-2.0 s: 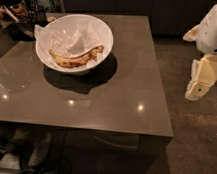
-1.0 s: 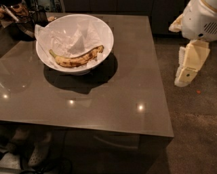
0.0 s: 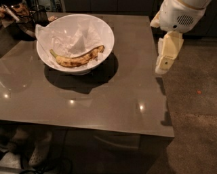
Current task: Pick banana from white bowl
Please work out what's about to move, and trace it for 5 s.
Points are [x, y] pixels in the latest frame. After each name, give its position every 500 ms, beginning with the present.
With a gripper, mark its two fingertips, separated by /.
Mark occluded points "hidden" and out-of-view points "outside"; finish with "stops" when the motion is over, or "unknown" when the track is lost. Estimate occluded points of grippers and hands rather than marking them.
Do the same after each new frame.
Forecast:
robot gripper: [160, 72]/[152, 25] [141, 57]/[133, 15] [131, 50]/[124, 8] [119, 50]/[111, 12] [108, 51]/[102, 18] [100, 52]/[96, 23] [96, 52]/[92, 28] [91, 54]/[86, 30] [86, 54]/[80, 32] [84, 57]/[78, 35] [82, 58]/[77, 38]

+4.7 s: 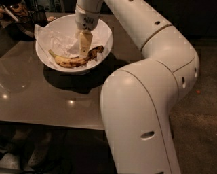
spotted ripe banana: [77, 59] [77, 59] [77, 59] [77, 59] [77, 59] [77, 59] [77, 59] [77, 59] [77, 56] [76, 49] [76, 46]
robot gripper: [83, 57]/[78, 36] [82, 59]/[77, 39] [80, 60]/[77, 42] [80, 62]/[77, 45] [80, 64]/[77, 48] [79, 66]/[77, 50] [79, 66]/[78, 54] [79, 66]/[78, 56] [79, 64]/[78, 55] [77, 58]/[77, 48] [77, 56]/[77, 45]

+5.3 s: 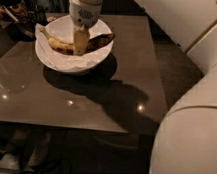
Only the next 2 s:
spotted ripe banana: [78, 45] [85, 55] [87, 63] [87, 70] [86, 78]
robot gripper: [78, 55]/[78, 45] [85, 66]/[85, 55] [87, 75]/[87, 63] [86, 83]/[86, 71] [85, 91]/[86, 78]

